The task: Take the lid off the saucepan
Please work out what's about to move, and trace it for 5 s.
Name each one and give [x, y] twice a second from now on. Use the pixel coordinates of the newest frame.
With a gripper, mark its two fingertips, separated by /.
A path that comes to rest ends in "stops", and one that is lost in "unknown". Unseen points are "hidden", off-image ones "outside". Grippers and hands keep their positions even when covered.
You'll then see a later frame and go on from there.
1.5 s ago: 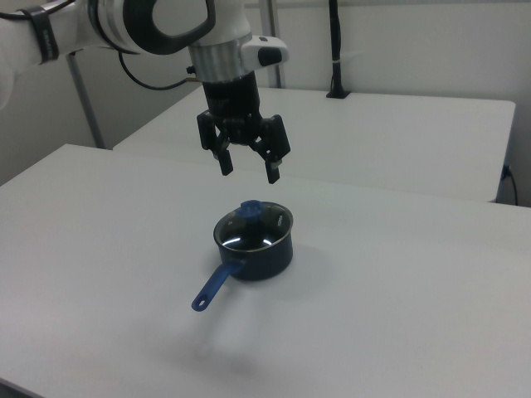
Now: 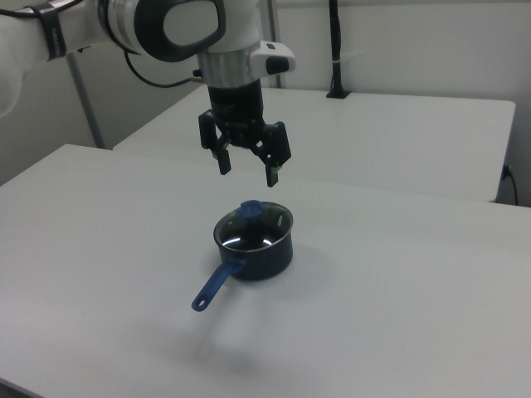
glass lid with blue knob: [253, 225] [253, 225] [253, 225] [253, 225] [253, 225] [253, 225] [253, 225] [253, 225] [257, 216] [249, 213] [225, 216]
gripper: [272, 184]/[229, 173] [278, 188]/[236, 178] [269, 184]/[229, 174] [259, 188]/[223, 179] [262, 212]/[230, 206] [265, 214]/[233, 208] [266, 214]/[239, 209] [265, 215]/[242, 210] [267, 210]/[246, 206] [269, 194]/[248, 190] [256, 200]/[235, 196]

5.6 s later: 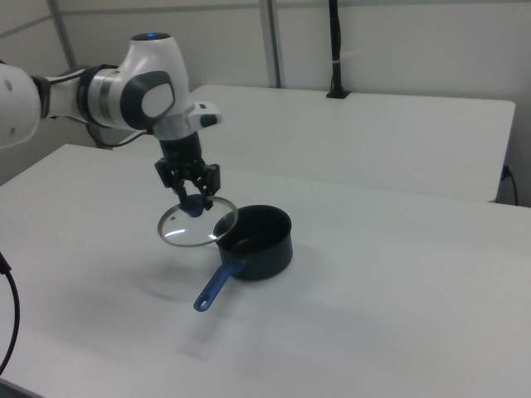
glass lid with blue knob: [197, 221] [178, 232] [158, 244] [145, 255] [139, 263] [134, 271] [133, 275] [134, 278] stops
gripper: [209, 208]/[187, 205] [177, 222]/[155, 220] [166, 233]/[144, 230] [155, 241]/[133, 238] [143, 249]/[121, 246] [143, 257]/[122, 254] [144, 263]/[123, 261] [145, 265]/[123, 263] [149, 262]/[117, 259] [155, 244]/[124, 240] [191, 200]/[159, 195]

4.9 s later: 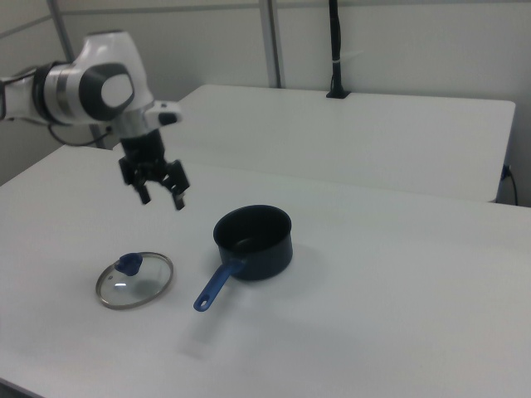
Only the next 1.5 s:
gripper: [178, 210]/[147, 205] [210, 191]/[176, 185] [216, 193]/[181, 188] [223, 196]/[186, 190]

